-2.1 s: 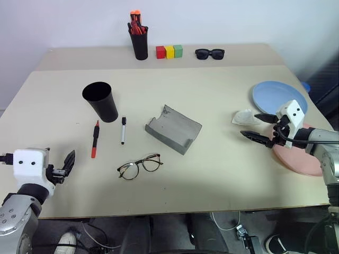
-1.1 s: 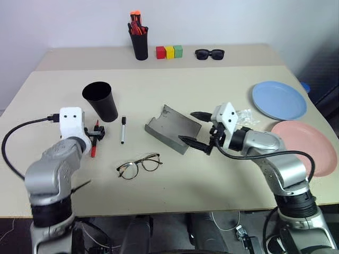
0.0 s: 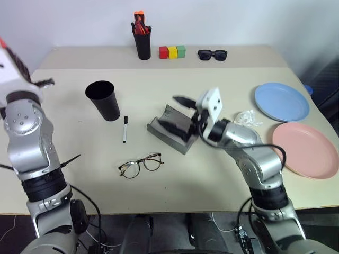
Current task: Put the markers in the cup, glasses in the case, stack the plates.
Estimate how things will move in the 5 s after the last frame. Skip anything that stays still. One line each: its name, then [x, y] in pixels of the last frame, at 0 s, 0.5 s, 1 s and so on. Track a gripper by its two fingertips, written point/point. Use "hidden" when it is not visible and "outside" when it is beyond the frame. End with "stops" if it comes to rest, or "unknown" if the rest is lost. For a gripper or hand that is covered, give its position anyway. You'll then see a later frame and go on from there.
red and black marker: [15, 62] [68, 67] [104, 96] [104, 96] [104, 96] [104, 96] [104, 96] [104, 96] [104, 96] hidden hidden
white marker with black cap: [123, 130] [123, 130] [123, 130] [123, 130] [124, 130] [124, 129] [115, 102] [95, 71] [98, 69] hidden hidden
left gripper: [11, 59]/[16, 58] [52, 46]/[67, 45] [73, 52]/[99, 51] [112, 111]/[141, 111] [112, 128]/[130, 128] [121, 129]/[127, 129] [112, 100]/[117, 99] [92, 67]/[97, 66] [93, 63]/[99, 62] [110, 70]/[123, 77] [135, 85]/[153, 104]
right gripper: [157, 120]/[173, 97] [149, 103]/[167, 83] [144, 107]/[162, 86] [176, 112]/[192, 93] [169, 138]/[181, 115] [169, 140]/[181, 116] [159, 127]/[173, 104] [146, 111]/[163, 88] [144, 109]/[161, 87] [159, 117]/[174, 94] [181, 130]/[193, 106]

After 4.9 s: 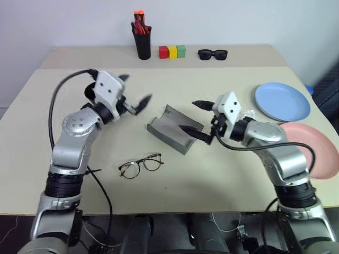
gray glasses case: [174, 130] [174, 130] [175, 128] [168, 128] [166, 129] stops
left gripper: [129, 75]/[152, 94] [157, 122]/[158, 146] [164, 132]/[164, 140] [163, 136]/[165, 141] [143, 138]/[146, 154] [135, 142]/[138, 165] [112, 133]/[122, 152] [93, 152]/[105, 171] [94, 149]/[107, 168] [96, 148]/[109, 167] [97, 147]/[111, 166]
right gripper: [179, 125]/[192, 102] [189, 147]/[199, 121] [185, 146]/[196, 121] [181, 148]/[192, 123] [178, 150]/[188, 124] [173, 157]/[181, 129] [156, 164]/[156, 133] [138, 173]/[138, 146] [138, 162]/[137, 153] [138, 166]/[137, 153] [137, 160]/[137, 156]

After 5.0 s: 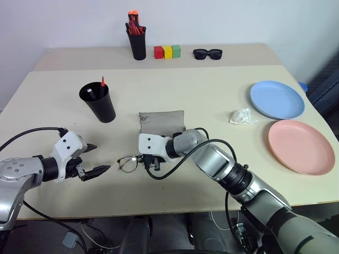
gray glasses case: [164, 129] [164, 129] [164, 129] [166, 129] [167, 129] [167, 131] [166, 134] [165, 139] [165, 142] stops
round-framed eyeglasses: [140, 163] [139, 149] [157, 121] [162, 128] [166, 135] [166, 135] [165, 135] hidden hidden hidden hidden
blue plate: [279, 101] [279, 101] [279, 101] [279, 101] [279, 101] [279, 101] [279, 101] [278, 100] [281, 101] [298, 109] [307, 138]
left gripper: [97, 147]/[111, 166] [98, 147]/[112, 166] [117, 147]/[129, 167] [124, 130]/[134, 144] [131, 114]/[139, 121] [152, 106]/[160, 115] [164, 112]/[169, 121] [164, 118]/[168, 129] [163, 121]/[168, 133] [163, 119]/[168, 130] [164, 118]/[170, 129]
right gripper: [137, 160]/[137, 156] [139, 144]/[139, 141] [154, 116]/[155, 113] [163, 120]/[164, 108] [172, 125]/[173, 104] [190, 134]/[197, 114] [203, 137]/[216, 120] [243, 121]/[251, 112] [268, 114]/[271, 111] [282, 128]/[286, 124] [291, 148]/[297, 140]

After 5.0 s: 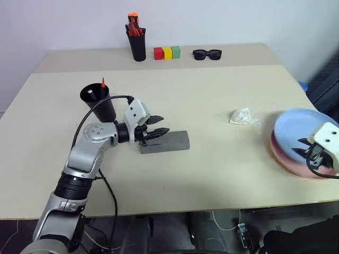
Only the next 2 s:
blue plate: [307, 138] [307, 145] [306, 151] stops
crumpled white tissue: [245, 117] [247, 116] [256, 116] [281, 136] [291, 144]
left gripper: [164, 118]/[170, 129] [163, 119]/[170, 130] [164, 120]/[171, 130] [157, 116]/[164, 126] [139, 115]/[148, 123]
right gripper: [291, 148]/[297, 140] [267, 133]/[272, 127] [257, 122]/[261, 118] [285, 129]/[299, 119] [288, 116]/[307, 104]

